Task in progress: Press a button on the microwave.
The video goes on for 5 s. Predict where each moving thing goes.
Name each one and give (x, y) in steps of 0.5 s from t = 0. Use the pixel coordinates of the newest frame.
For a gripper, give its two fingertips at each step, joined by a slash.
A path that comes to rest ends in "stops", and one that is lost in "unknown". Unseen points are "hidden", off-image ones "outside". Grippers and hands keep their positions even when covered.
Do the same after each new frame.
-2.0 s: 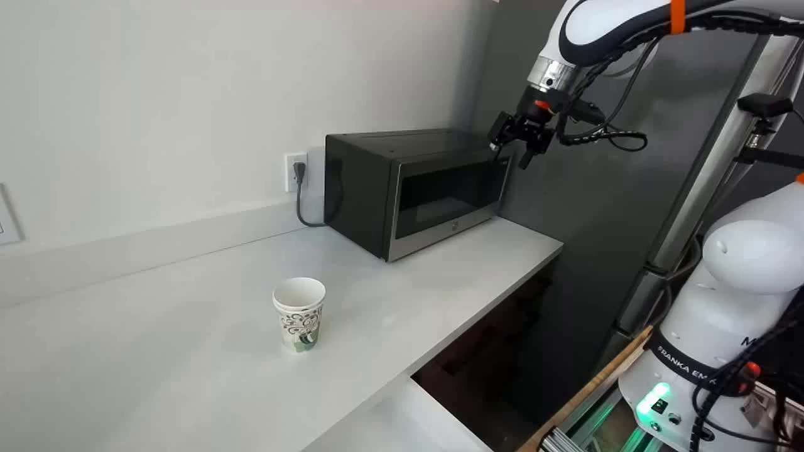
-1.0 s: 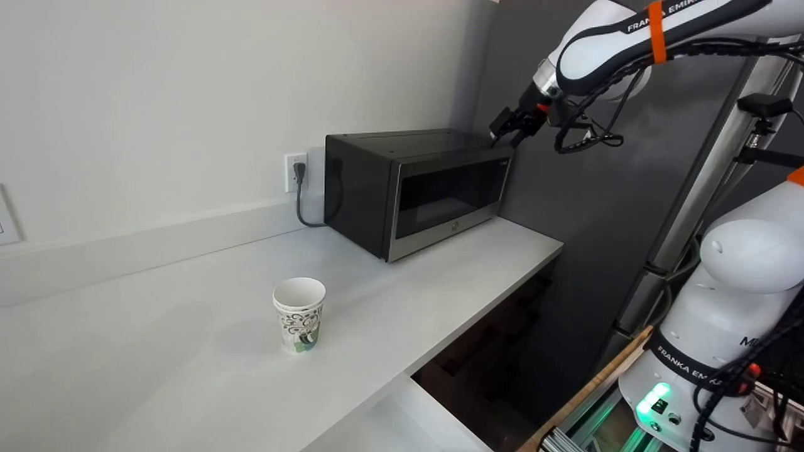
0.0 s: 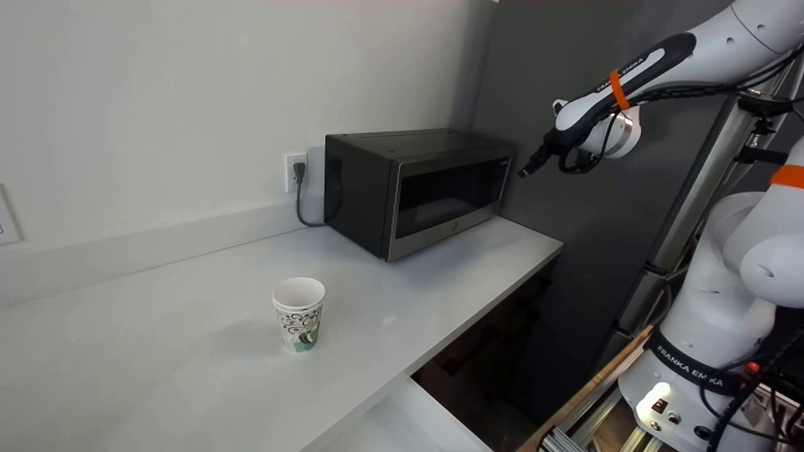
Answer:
gripper: (531, 160)/(520, 175) (536, 158)/(525, 175) (535, 166)/(524, 181) (530, 174)/(525, 179) (524, 181)/(524, 181) (523, 180)/(522, 181) (520, 185)/(520, 185) (515, 194)/(515, 194) (508, 198)/(508, 198) stops

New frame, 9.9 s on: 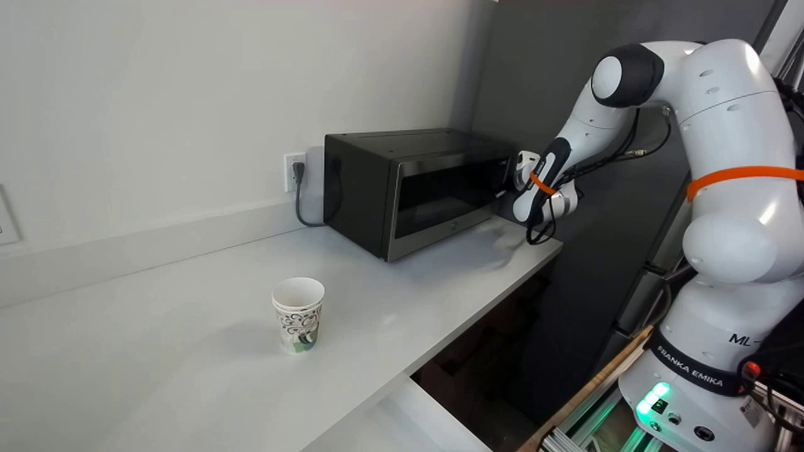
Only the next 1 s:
gripper: (494, 193)/(494, 193) (501, 196)/(501, 196) (520, 212)/(520, 212)

